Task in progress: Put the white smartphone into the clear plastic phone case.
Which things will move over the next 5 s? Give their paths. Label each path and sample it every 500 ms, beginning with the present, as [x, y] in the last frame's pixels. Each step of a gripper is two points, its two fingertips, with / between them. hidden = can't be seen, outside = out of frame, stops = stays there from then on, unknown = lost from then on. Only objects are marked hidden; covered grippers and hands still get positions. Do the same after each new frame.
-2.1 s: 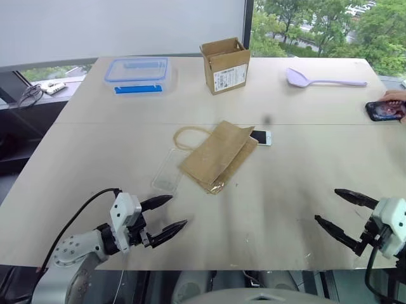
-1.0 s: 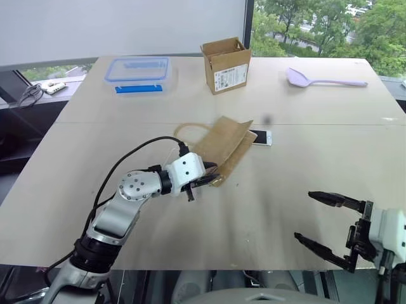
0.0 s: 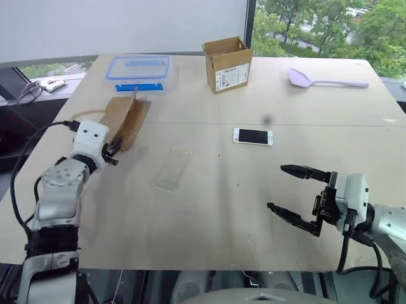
clear plastic phone case: [173, 169] [172, 169] [169, 170] [168, 170] [179, 168] [196, 165] [215, 164] [218, 166] [224, 173] [224, 170] [226, 171]
left gripper: [117, 134]/[122, 138] [153, 141]/[156, 160] [179, 144]/[167, 171] [189, 153]/[176, 175] [199, 160]/[192, 172] [209, 159]/[208, 161] [221, 156]/[222, 161] [218, 172]/[220, 184] [223, 177]/[224, 183] [224, 166]/[227, 184] [229, 178]/[229, 181]
right gripper: [280, 167]/[267, 205] [281, 169]/[267, 205] [283, 172]/[266, 207] [283, 171]/[265, 205] [283, 170]/[264, 205] [284, 173]/[265, 207] [284, 174]/[265, 209] [285, 174]/[266, 208] [290, 179]/[272, 213] [294, 181]/[275, 215] [294, 182]/[275, 216]

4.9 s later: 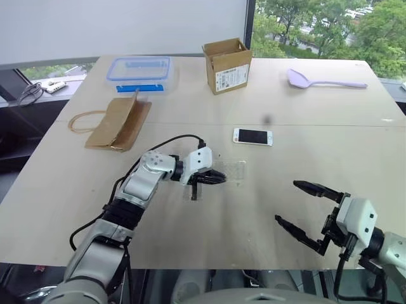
brown paper bag: [118, 123] [118, 124] [117, 124] [117, 124] [117, 123] [114, 125] [112, 126] [111, 126] [109, 125] stops
clear plastic phone case: [223, 170] [236, 171] [247, 172] [249, 175] [249, 176] [246, 177] [242, 177] stops
white smartphone: [253, 137] [253, 137] [252, 137] [252, 137] [254, 137] [251, 136] [249, 136] [249, 136] [248, 136] [242, 137] [243, 138]
left gripper: [226, 177]/[226, 181] [240, 179]/[240, 182] [251, 181]/[251, 184] [252, 173]/[254, 199] [248, 177]/[250, 187] [246, 185]/[247, 190] [234, 162]/[243, 184] [215, 157]/[229, 181] [208, 158]/[224, 182] [207, 159]/[223, 183] [198, 162]/[214, 186]
right gripper: [293, 182]/[275, 217] [297, 182]/[279, 214] [301, 179]/[282, 210] [301, 139]/[279, 165] [286, 138]/[268, 164] [280, 138]/[263, 164] [268, 126]/[258, 152] [261, 123]/[255, 144] [259, 128]/[249, 143] [253, 129]/[245, 148] [255, 133]/[247, 149]

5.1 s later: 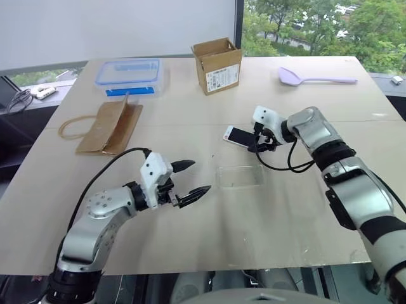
white smartphone: [243, 138] [254, 150] [250, 167] [251, 172] [252, 176] stops
left gripper: [195, 162]/[211, 186] [180, 164]/[197, 187] [185, 166]/[200, 189] [188, 166]/[203, 191] [190, 167]/[205, 192] [188, 167]/[204, 193] [197, 166]/[212, 191] [198, 167]/[214, 192] [199, 170]/[212, 192] [208, 181]/[212, 189] [215, 184]/[216, 186]
right gripper: [256, 134]/[247, 149] [264, 140]/[263, 163] [259, 155]/[260, 179] [259, 160]/[262, 183] [260, 162]/[264, 184] [257, 152]/[266, 175] [233, 172]/[232, 174] [233, 175]/[233, 177] [235, 172]/[234, 175] [256, 170]/[255, 172] [277, 171]/[277, 174]

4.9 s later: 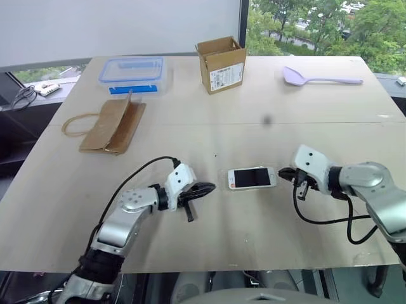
clear plastic phone case: [245, 179] [245, 178] [246, 177] [245, 178] [244, 179] [243, 179] [243, 179] [242, 178] [239, 176] stops
white smartphone: [252, 178] [247, 177] [247, 177] [246, 178] [244, 179] [243, 178] [243, 178] [242, 177] [239, 174] stops
left gripper: [214, 185]/[215, 187] [219, 182]/[219, 184] [220, 181]/[221, 182] [219, 179]/[219, 181] [217, 179]/[217, 181] [215, 180]/[216, 182] [215, 178]/[216, 181] [216, 177]/[216, 179] [213, 172]/[214, 174] [216, 165]/[217, 168] [225, 166]/[226, 168]
right gripper: [279, 171]/[278, 174] [270, 173]/[270, 175] [255, 174]/[254, 177] [239, 173]/[238, 176] [229, 181]/[228, 183] [236, 178]/[235, 181] [257, 173]/[256, 176] [265, 172]/[265, 174] [263, 170]/[262, 172] [264, 167]/[263, 169] [264, 165]/[263, 167]

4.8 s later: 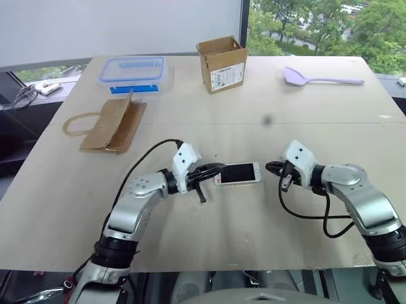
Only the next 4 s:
brown paper bag: [113, 125] [112, 126] [112, 127] [113, 129] [116, 132] [116, 134] [117, 134] [115, 131] [111, 129]
left gripper: [225, 165]/[225, 167] [227, 167]/[227, 170] [228, 170]/[229, 173] [229, 173]/[230, 175] [229, 176]/[229, 178] [228, 178]/[229, 180] [228, 178]/[228, 181] [218, 171]/[224, 178] [202, 166]/[216, 184]
right gripper: [266, 165]/[265, 167] [260, 165]/[260, 168] [255, 166]/[254, 169] [249, 167]/[249, 169] [248, 170]/[248, 172] [248, 178]/[248, 180] [249, 181]/[249, 184] [263, 176]/[256, 188] [284, 174]/[268, 198]

